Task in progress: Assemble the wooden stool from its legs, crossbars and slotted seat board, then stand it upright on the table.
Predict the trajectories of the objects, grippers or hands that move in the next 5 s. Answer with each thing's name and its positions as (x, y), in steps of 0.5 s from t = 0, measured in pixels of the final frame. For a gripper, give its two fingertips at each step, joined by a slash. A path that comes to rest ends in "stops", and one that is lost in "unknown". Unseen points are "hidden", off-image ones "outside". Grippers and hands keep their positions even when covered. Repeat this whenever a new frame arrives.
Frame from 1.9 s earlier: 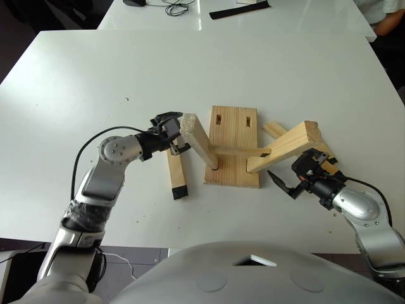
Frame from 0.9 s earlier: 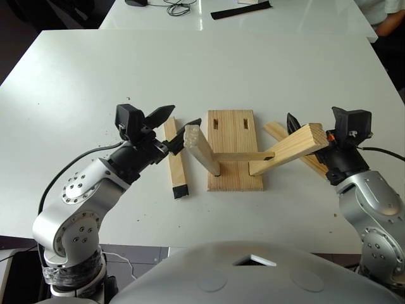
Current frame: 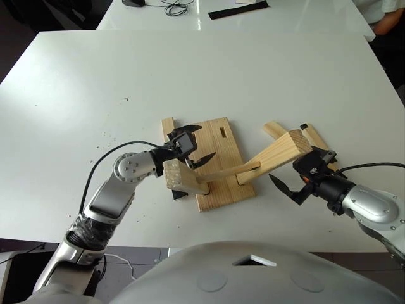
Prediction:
wooden stool seat with two legs and crossbar: (230, 164) (235, 151) (233, 142) (231, 132) (232, 128) (234, 129) (235, 129) stops
slotted wooden leg with black tip: (175, 158) (175, 158) (175, 158) (175, 158) (175, 158) (175, 158) (175, 158) (175, 159) (169, 159) (150, 155) (150, 155)
left gripper: (202, 127)/(216, 152) (216, 110)/(222, 137) (179, 108)/(197, 124) (143, 106)/(173, 111) (144, 101)/(178, 104) (162, 95)/(194, 102) (169, 91)/(194, 112) (180, 111)/(201, 133) (180, 131)/(194, 153) (164, 125)/(178, 148) (189, 143)/(200, 168)
right gripper: (268, 173)/(300, 144) (259, 169)/(292, 141) (292, 128)/(333, 112) (324, 87)/(375, 83) (307, 84)/(357, 83) (273, 108)/(316, 101) (269, 135)/(302, 115) (278, 126)/(309, 107) (280, 128)/(313, 108) (273, 128)/(306, 108) (262, 110)/(293, 87)

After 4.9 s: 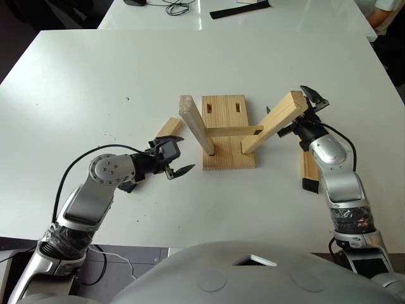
wooden stool seat with two legs and crossbar: (236, 129) (245, 132) (251, 131) (246, 127) (243, 127) (242, 127) (236, 122) (233, 120) (233, 120) (232, 120) (233, 113)
left gripper: (185, 139)/(196, 164) (206, 158)/(216, 183) (207, 144)/(217, 168) (184, 117)/(199, 140) (190, 129)/(203, 154) (203, 151)/(212, 179) (195, 133)/(207, 156) (208, 142)/(219, 167) (233, 170)/(242, 200) (232, 176)/(242, 201) (212, 154)/(223, 179)
right gripper: (266, 106)/(300, 85) (245, 123)/(264, 94) (256, 127)/(261, 99) (253, 131)/(259, 104) (267, 121)/(278, 93) (286, 108)/(304, 78) (276, 118)/(288, 86) (273, 125)/(280, 93) (275, 130)/(278, 98) (268, 129)/(271, 97) (263, 141)/(263, 107)

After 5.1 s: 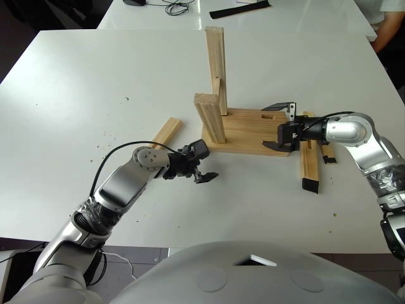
wooden stool seat with two legs and crossbar: (234, 112) (225, 115) (226, 115) (227, 120) (229, 125) stops
left gripper: (208, 150)/(219, 174) (202, 144)/(215, 168) (200, 143)/(212, 167) (192, 134)/(206, 158) (185, 125)/(201, 149) (173, 129)/(192, 152) (171, 131)/(191, 153) (172, 125)/(194, 146) (163, 92)/(188, 110) (166, 73)/(192, 91) (182, 80)/(206, 100)
right gripper: (262, 143)/(261, 110) (250, 160)/(247, 125) (280, 121)/(288, 90) (266, 142)/(271, 110) (252, 164)/(254, 130) (307, 132)/(336, 112) (324, 134)/(363, 122) (322, 148)/(354, 142) (335, 131)/(352, 128) (341, 121)/(349, 119) (337, 129)/(346, 125)

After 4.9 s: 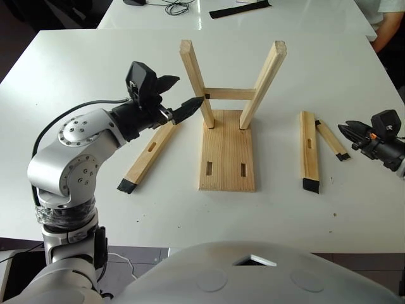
short wooden crossbar with black ends: (332, 140) (332, 140) (332, 140) (328, 141) (339, 82) (299, 56) (268, 83) (257, 98) (251, 106) (210, 107) (143, 115)
left gripper: (180, 78)/(204, 97) (191, 91)/(214, 111) (193, 91)/(215, 111) (194, 92)/(216, 111) (185, 83)/(207, 104) (221, 77)/(238, 106) (255, 62)/(273, 101) (263, 68)/(275, 96) (264, 77)/(269, 92) (222, 85)/(226, 99) (153, 102)/(157, 114)
right gripper: (338, 125)/(346, 122) (335, 145)/(347, 139) (329, 153)/(343, 147) (331, 155)/(340, 149) (341, 105)/(350, 99) (315, 96)/(320, 81) (292, 120)/(294, 102) (283, 132)/(285, 113) (278, 138)/(280, 118) (275, 149)/(278, 131) (274, 160)/(281, 144)

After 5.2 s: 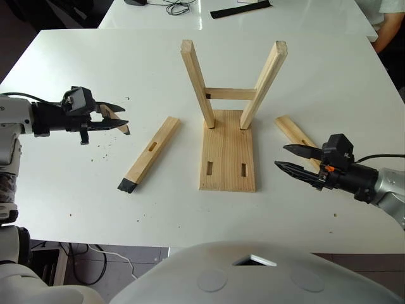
slotted wooden leg with black tip: (150, 155) (155, 157) (161, 158) (162, 158) (162, 158) (160, 159) (162, 163) (165, 163) (167, 163) stops
short wooden crossbar with black ends: (115, 120) (125, 154) (136, 158) (146, 128) (147, 136) (148, 141) (153, 144) (156, 143) (159, 143) (161, 143) (157, 143)
left gripper: (125, 110)/(129, 122) (137, 146)/(139, 157) (149, 149)/(150, 160) (156, 119)/(159, 131) (157, 127)/(160, 139) (158, 132)/(160, 144) (164, 136)/(165, 148) (167, 131)/(168, 145) (169, 126)/(172, 142) (171, 113)/(176, 131) (172, 78)/(182, 99)

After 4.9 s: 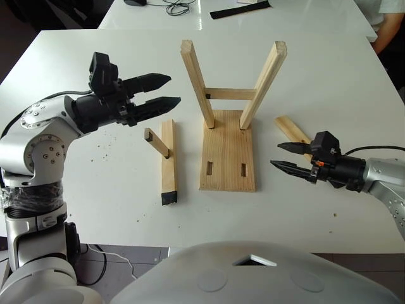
left gripper: (171, 78)/(181, 99) (174, 80)/(184, 101) (182, 123)/(190, 136) (182, 95)/(191, 112) (181, 77)/(190, 97) (178, 66)/(187, 87) (175, 54)/(185, 77) (187, 89)/(197, 105) (204, 165)/(212, 190) (183, 177)/(188, 202) (161, 174)/(165, 197)

